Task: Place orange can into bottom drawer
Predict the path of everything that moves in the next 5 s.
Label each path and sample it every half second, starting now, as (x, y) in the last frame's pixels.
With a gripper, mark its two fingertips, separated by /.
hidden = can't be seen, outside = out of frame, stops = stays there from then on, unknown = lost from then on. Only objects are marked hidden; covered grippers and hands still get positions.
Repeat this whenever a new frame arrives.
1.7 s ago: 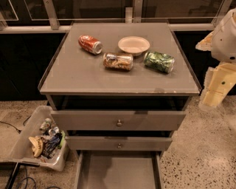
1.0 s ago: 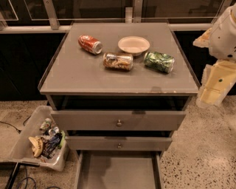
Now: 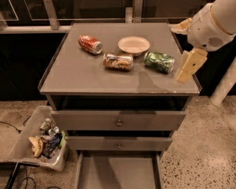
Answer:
white bowl: (134, 46) (134, 46) (134, 46) (134, 46) (134, 46) (134, 46) (134, 46) (134, 46) (130, 45) (126, 45) (126, 45)
robot gripper: (179, 83)/(172, 30) (176, 84)/(168, 30) (161, 84)/(155, 35) (144, 83)/(140, 39) (135, 77)/(132, 37) (126, 71)/(125, 35) (121, 71)/(122, 38) (118, 75)/(122, 43) (117, 73)/(120, 48) (117, 70)/(119, 52) (118, 70)/(119, 53)

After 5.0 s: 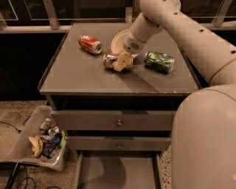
orange can: (118, 62) (116, 61) (116, 57) (121, 55) (135, 58) (149, 66) (156, 82) (154, 96) (149, 106) (148, 116) (146, 125)
white bowl: (126, 45) (128, 45) (131, 46) (133, 47) stops
robot gripper: (118, 70)/(119, 53) (116, 69)/(117, 52) (116, 65)/(117, 48) (122, 63)/(122, 44) (137, 67)/(136, 46) (151, 78)/(148, 54) (157, 95)/(153, 69) (154, 109)/(151, 83) (149, 118)/(147, 94) (146, 127)/(146, 104) (142, 135)/(145, 114)

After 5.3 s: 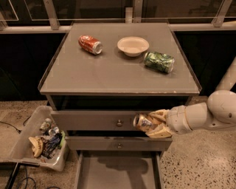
orange can: (149, 125) (145, 128) (135, 138) (131, 146) (130, 149) (129, 150) (126, 153) (123, 163) (122, 168) (125, 169) (130, 167)
robot gripper: (147, 134)/(149, 114) (143, 138)/(146, 118) (133, 147)/(138, 129) (129, 154)/(134, 138) (127, 157)/(133, 141) (125, 159)/(133, 143) (123, 162)/(130, 145) (119, 172)/(126, 156) (119, 176)/(126, 162) (122, 177)/(129, 163) (126, 175)/(134, 162)

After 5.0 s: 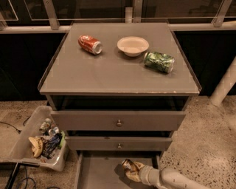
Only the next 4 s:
orange can: (130, 167) (128, 169) (126, 169) (126, 170) (126, 171) (125, 171) (125, 171) (125, 172) (125, 174)
robot gripper: (126, 175)/(134, 162) (125, 176)/(132, 163) (124, 177)/(131, 164) (123, 178)/(130, 165) (123, 178)/(130, 166) (122, 179)/(129, 166) (122, 179)/(129, 166) (122, 179)/(129, 166) (121, 181)/(129, 168)

